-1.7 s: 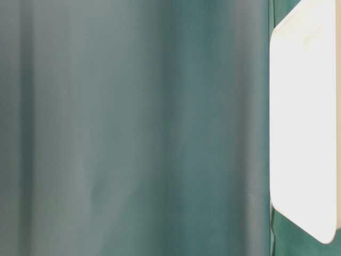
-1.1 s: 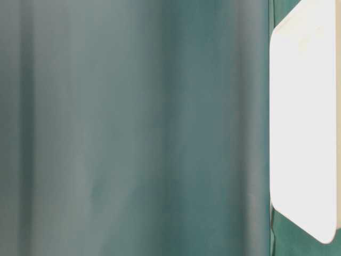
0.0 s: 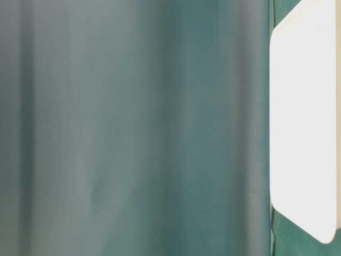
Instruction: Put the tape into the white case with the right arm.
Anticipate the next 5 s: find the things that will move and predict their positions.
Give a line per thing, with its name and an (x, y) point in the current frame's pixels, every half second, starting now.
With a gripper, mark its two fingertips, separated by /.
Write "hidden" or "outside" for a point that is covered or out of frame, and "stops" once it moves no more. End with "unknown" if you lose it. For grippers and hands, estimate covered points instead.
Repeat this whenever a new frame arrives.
black robot gripper: outside outside outside outside (289, 59)/(253, 94) (308, 126)/(266, 148) (339, 235)/(288, 234) (340, 231)/(321, 229) (340, 227)/(340, 225) outside outside

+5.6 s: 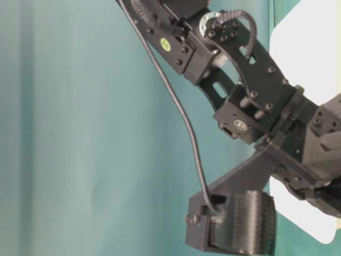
blue tape roll: hidden hidden hidden (297, 204) (267, 172) (282, 171) (308, 173) stops
black robot gripper: outside outside outside (316, 209)/(297, 206) (280, 180)/(268, 177) (283, 179)/(266, 176) (284, 160)/(255, 154) (269, 98)/(243, 99) outside outside outside

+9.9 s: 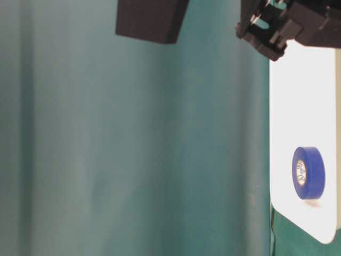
red tape roll: hidden (322, 106) (280, 104) (282, 100) (289, 100) (306, 99) stops
black robot gripper: outside (340, 85)/(316, 96) (295, 101)/(274, 103) (295, 101)/(277, 100) (288, 94)/(268, 94) (273, 64)/(250, 67) (262, 18)/(238, 27) outside outside outside outside

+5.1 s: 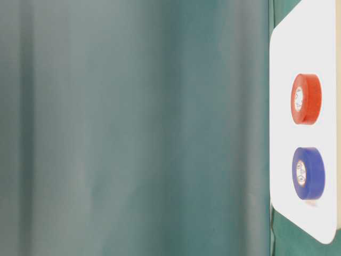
black robot gripper: outside outside (339, 20)/(304, 39) (340, 69)/(325, 94) (340, 108)/(340, 137) outside outside outside outside outside outside

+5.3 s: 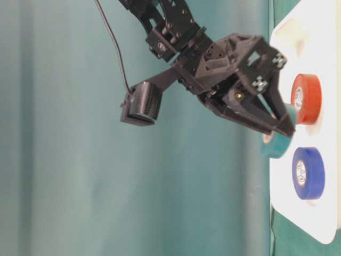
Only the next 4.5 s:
teal tape roll: (278, 131) (261, 114) (267, 69) (271, 61) (283, 58) (296, 55) (303, 53) stops
black robot gripper: (293, 134)/(272, 132) (272, 119)/(257, 116) (279, 73)/(263, 70) (282, 63)/(265, 62) outside outside outside outside outside outside

